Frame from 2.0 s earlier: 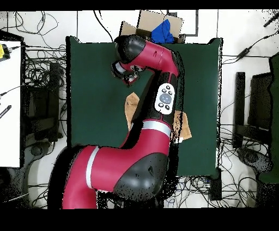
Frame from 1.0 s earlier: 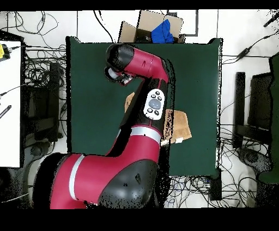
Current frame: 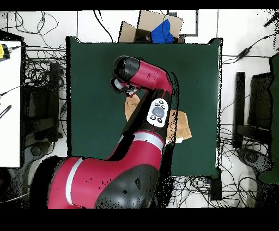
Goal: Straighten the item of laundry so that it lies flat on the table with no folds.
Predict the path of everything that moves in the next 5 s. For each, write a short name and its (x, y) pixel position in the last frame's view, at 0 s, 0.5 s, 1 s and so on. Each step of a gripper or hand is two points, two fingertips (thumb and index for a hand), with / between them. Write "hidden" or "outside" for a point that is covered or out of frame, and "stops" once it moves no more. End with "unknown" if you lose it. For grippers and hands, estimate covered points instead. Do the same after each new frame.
gripper: (126, 89)/(132, 95) (128, 88)/(133, 94) (130, 86)/(135, 92) (133, 86)/(137, 92) (135, 88)/(140, 94) (136, 89)/(140, 96) (135, 89)/(140, 95) (134, 89)/(139, 95) (127, 90)/(132, 96) (125, 90)/(130, 97) (125, 90)/(130, 97)

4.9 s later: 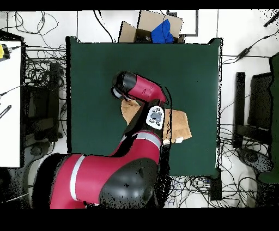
gripper: (125, 90)/(130, 96) (122, 96)/(127, 102) (116, 97)/(121, 103) (116, 95)/(121, 102) (116, 96)/(121, 103) (118, 95)/(123, 101) (128, 92)/(133, 98) (131, 95)/(135, 101) (125, 96)/(129, 102) (117, 98)/(122, 104) (118, 98)/(123, 104)

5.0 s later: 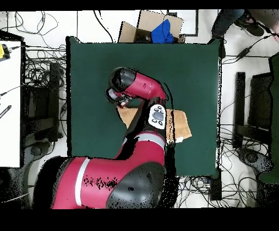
human hand: (248, 16)/(245, 22) (252, 22)/(249, 29) (256, 26)/(252, 33) (257, 29)/(252, 35) (257, 30)/(253, 36) outside outside outside outside outside outside
gripper: (117, 99)/(122, 105) (124, 99)/(125, 101) (126, 100)/(126, 100) (135, 92)/(135, 92) (141, 73)/(147, 80) (148, 60)/(154, 66) (144, 62)/(151, 68) (146, 57)/(153, 64) (148, 68)/(155, 75) (143, 77)/(150, 85) (141, 79)/(147, 86)

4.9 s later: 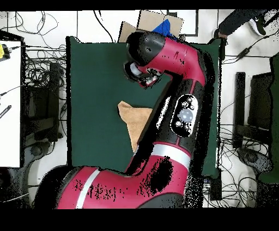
tan towel: (154, 126) (154, 126) (154, 126) (154, 126) (154, 126) (154, 126) (155, 125) (155, 125) (155, 124) (153, 123) (151, 118)
human hand: outside outside outside outside outside outside outside (251, 21)/(246, 29) (245, 46)/(235, 49) outside outside
gripper: (141, 78)/(147, 85) (142, 84)/(147, 91) (141, 95)/(146, 102) (140, 102)/(145, 109) (138, 107)/(142, 113) (139, 107)/(143, 114) (140, 106)/(144, 112) (142, 109)/(142, 109) (141, 110)/(141, 110) (141, 112)/(141, 112) (145, 103)/(145, 103)

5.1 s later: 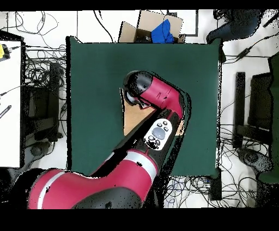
tan towel: (150, 116) (149, 111) (146, 107) (140, 105) (137, 105) (134, 106) (129, 102) (124, 96) stops
gripper: (145, 102)/(145, 102) (146, 99)/(146, 99) (143, 100)/(143, 100) (136, 108)/(137, 108) (140, 113)/(140, 113) (136, 117)/(136, 117) (131, 95)/(134, 104) (132, 63)/(134, 74) (126, 55)/(129, 65) (131, 48)/(133, 58) (130, 50)/(131, 59)

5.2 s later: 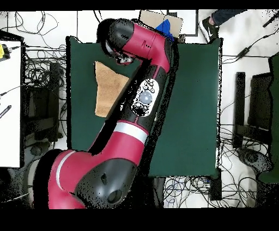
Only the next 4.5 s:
gripper: (125, 53)/(127, 62) (121, 55)/(123, 64) (125, 59)/(127, 67) (123, 66)/(124, 73) (116, 68)/(118, 76) (113, 64)/(114, 72) (110, 65)/(112, 73) (111, 71)/(113, 79) (112, 76)/(114, 84) (113, 78)/(114, 81)

